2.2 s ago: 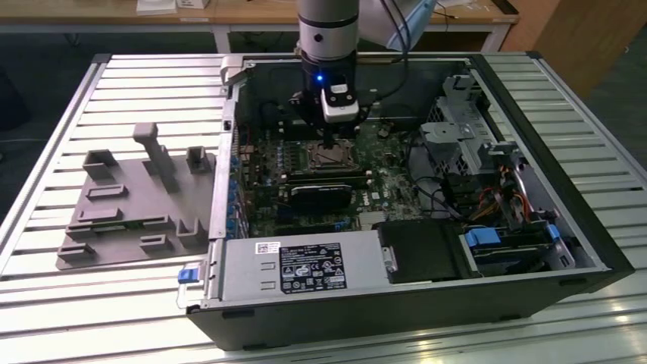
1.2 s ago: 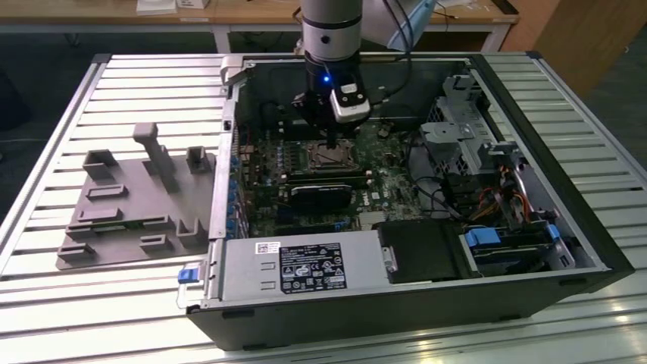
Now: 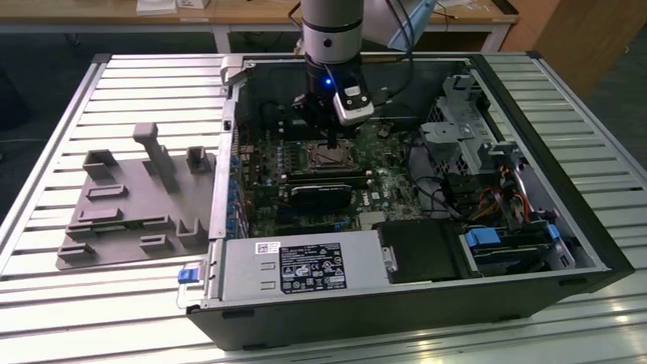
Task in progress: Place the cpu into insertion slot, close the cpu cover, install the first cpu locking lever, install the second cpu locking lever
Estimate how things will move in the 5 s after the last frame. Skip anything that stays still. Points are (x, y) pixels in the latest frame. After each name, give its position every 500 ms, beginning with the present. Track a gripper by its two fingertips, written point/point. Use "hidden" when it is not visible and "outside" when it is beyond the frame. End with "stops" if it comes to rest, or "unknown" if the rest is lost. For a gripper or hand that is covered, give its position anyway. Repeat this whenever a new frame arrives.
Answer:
gripper: (333, 150)/(333, 150) (333, 150)/(333, 150) (333, 150)/(333, 150) (333, 150)/(333, 150) (334, 148)/(333, 148) (334, 148)/(333, 148) (334, 150)/(334, 150) (335, 155)/(335, 155) (336, 160)/(336, 160) (336, 163)/(336, 163) (334, 165)/(333, 165)

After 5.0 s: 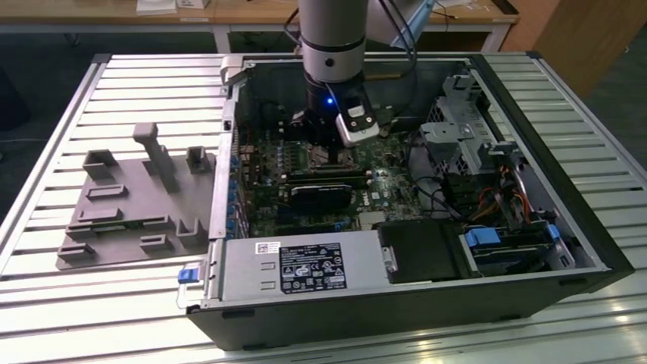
gripper: (334, 165)/(333, 165) (330, 166)/(329, 165) (328, 167)/(327, 167) (326, 169)/(326, 169) (325, 169)/(325, 169) (323, 170)/(322, 170) stops

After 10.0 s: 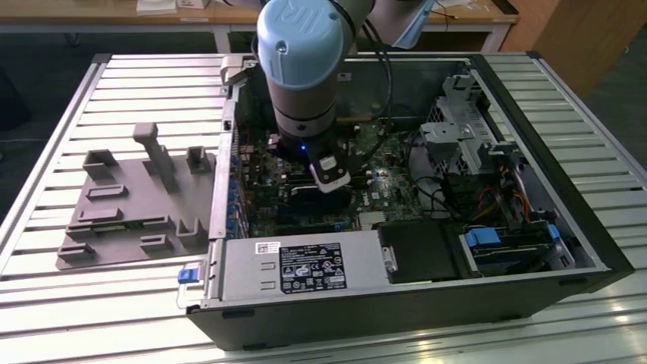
gripper: (311, 172)/(310, 172) (310, 172)/(310, 172) (309, 171)/(308, 171) (308, 171)/(308, 170) (309, 168)/(308, 168) (309, 163)/(309, 163) (309, 157)/(309, 157) (309, 153)/(309, 153) (310, 155)/(310, 155) (313, 158)/(313, 158) (322, 158)/(322, 158)

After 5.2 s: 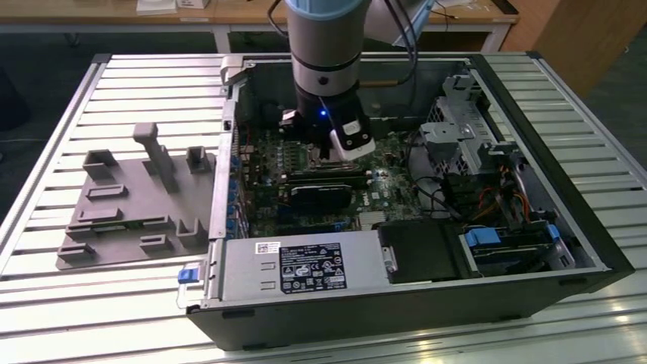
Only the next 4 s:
gripper: (325, 158)/(325, 158) (332, 159)/(332, 159) (336, 159)/(335, 159) (339, 160)/(339, 160) stops

